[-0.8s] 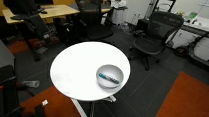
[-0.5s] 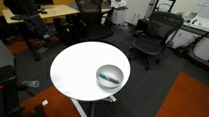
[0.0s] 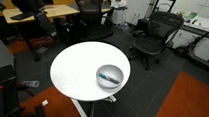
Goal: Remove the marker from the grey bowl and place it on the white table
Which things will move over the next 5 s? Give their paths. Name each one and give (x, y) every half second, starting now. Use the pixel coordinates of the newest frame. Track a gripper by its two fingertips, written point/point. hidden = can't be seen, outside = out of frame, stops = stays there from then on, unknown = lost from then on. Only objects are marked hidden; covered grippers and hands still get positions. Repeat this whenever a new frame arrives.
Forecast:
teal marker: (109, 78) (109, 78) (109, 78) (109, 78) (109, 78) (109, 78) (109, 78) (109, 78) (109, 78) (109, 73) (110, 62)
gripper: (59, 40)/(53, 35) (80, 48)/(79, 40) (96, 58)/(98, 48) (102, 64)/(105, 53) (105, 72)/(109, 61) (106, 78)/(110, 67) (107, 81)/(111, 70) (107, 83)/(111, 74) (110, 81)/(111, 78) (111, 77)/(112, 75) (111, 63)/(111, 61)

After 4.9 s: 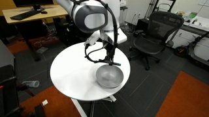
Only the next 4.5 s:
teal marker: (110, 63) (109, 55) (108, 49) (113, 53) (111, 55) (109, 58) (109, 61) (109, 64) stops
gripper: (111, 65)/(112, 63) (106, 50)/(106, 48) (111, 50)/(111, 49) (115, 55)/(115, 54) (113, 56)/(113, 55) (111, 59)/(111, 57) (111, 62)/(110, 61) (113, 63)/(111, 58) (118, 56)/(114, 50) (118, 48)/(113, 42)

